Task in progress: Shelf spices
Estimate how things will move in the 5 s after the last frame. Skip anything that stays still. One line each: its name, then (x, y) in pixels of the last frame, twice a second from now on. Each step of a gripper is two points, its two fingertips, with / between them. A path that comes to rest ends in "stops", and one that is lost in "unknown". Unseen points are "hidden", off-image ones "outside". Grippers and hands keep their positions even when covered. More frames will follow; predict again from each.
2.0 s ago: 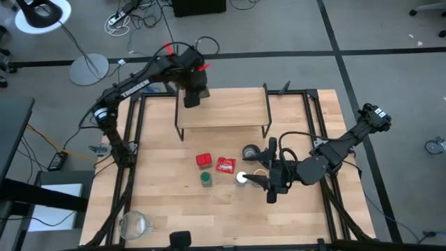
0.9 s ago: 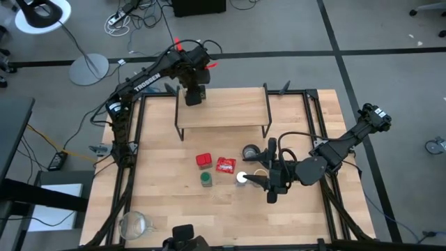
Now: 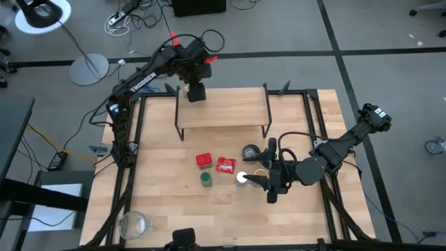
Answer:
robot's left gripper: (200, 81)/(202, 88) (201, 92)/(201, 94) (200, 98)/(200, 98) (196, 99)/(196, 99) (196, 97)/(196, 98) (199, 101)/(199, 101) (198, 82)/(198, 82) (186, 117)/(186, 118) (202, 141)/(204, 147) (199, 148)/(204, 160) (200, 152)/(204, 164)

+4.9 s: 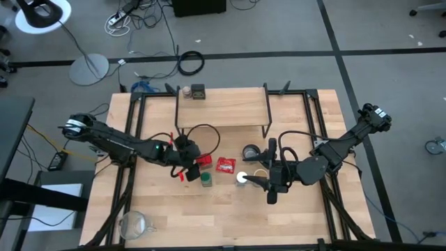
red-lidded spice tin: (204, 161) (206, 163) (207, 165) (207, 165) (207, 165) (210, 160) (213, 134) (216, 108) (217, 94) (215, 92) (215, 91)
robot's left gripper: (199, 151)/(203, 163) (201, 154)/(205, 166) (201, 153)/(204, 166) (204, 156)/(204, 169) (207, 157)/(207, 169) (210, 154)/(210, 163) (214, 108)/(215, 118) (215, 92)/(216, 101) (217, 85)/(218, 94) (213, 84)/(214, 92) (213, 82)/(214, 91)

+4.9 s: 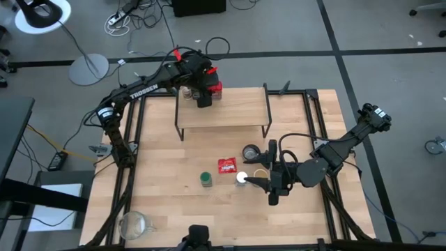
robot's left gripper: (213, 82)/(214, 91) (213, 82)/(214, 91) (214, 82)/(215, 93) (214, 83)/(216, 94) (217, 81)/(219, 93) (223, 91)/(223, 100) (211, 101)/(211, 101) (209, 98)/(209, 98) (209, 99)/(209, 99) (212, 99)/(212, 99) (227, 117)/(227, 122)

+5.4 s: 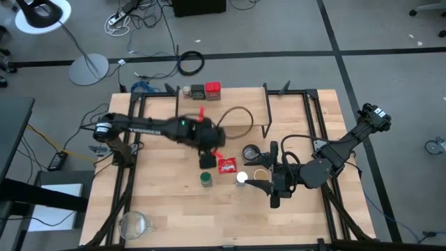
robot's left gripper: (214, 139)/(215, 152) (215, 157)/(219, 169) (212, 166)/(217, 179) (183, 155)/(190, 168) (171, 154)/(179, 166) stops
robot's right gripper: (245, 181)/(245, 165) (245, 181)/(244, 165) (234, 183)/(233, 165) (211, 189)/(209, 169) (207, 189)/(206, 171) (206, 185)/(206, 168) (206, 185)/(206, 168) (202, 185)/(202, 168) (201, 186)/(201, 170) (203, 186)/(203, 172) (203, 184)/(203, 174)

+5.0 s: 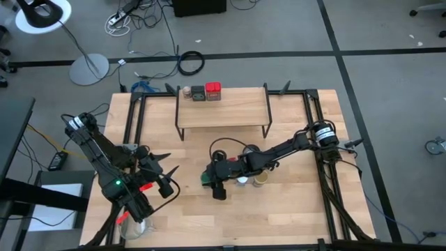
green-lidded spice jar: (206, 181) (207, 160) (213, 120) (225, 101) (234, 85) (234, 85) (232, 88) (230, 89) stops
robot's left gripper: (171, 154)/(179, 166) (171, 154)/(179, 166) (171, 154)/(179, 166) (171, 155)/(179, 167) (179, 156)/(186, 167) (232, 170)/(234, 180) (252, 176)/(253, 187) stops
robot's right gripper: (203, 184)/(203, 174) (204, 167)/(204, 155) (210, 126)/(210, 114) (224, 89)/(226, 80) (229, 84)/(231, 76) (230, 85)/(232, 77) (229, 90)/(229, 82) (227, 90)/(227, 82) (224, 91)/(224, 84) (225, 91)/(225, 84) (223, 95)/(224, 83)

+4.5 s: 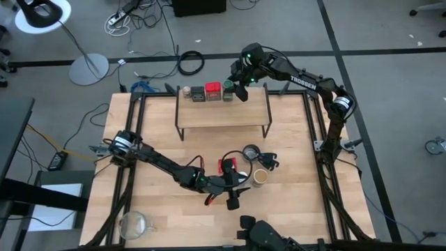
white-lidded spice jar: (241, 179) (241, 179) (241, 179) (241, 179) (241, 177) (240, 175) (240, 173) (241, 155) (241, 125) (242, 104) (244, 94)
robot's left gripper: (249, 178)/(251, 188) (249, 178)/(251, 188) (247, 178)/(249, 188) (248, 176)/(250, 187) (246, 168)/(249, 183) (241, 165)/(245, 180) (242, 164)/(245, 175) (247, 160)/(249, 170) (246, 119)/(247, 129) (244, 91)/(246, 100) (251, 85)/(252, 94)
robot's right gripper: (225, 91)/(225, 84) (223, 95)/(224, 83) (227, 79)/(228, 65) (255, 78)/(255, 59) (265, 103)/(263, 84) (266, 122)/(262, 104) (269, 145)/(263, 127) (278, 168)/(275, 152) (280, 189)/(278, 175) (276, 205)/(275, 190) (272, 214)/(270, 196)

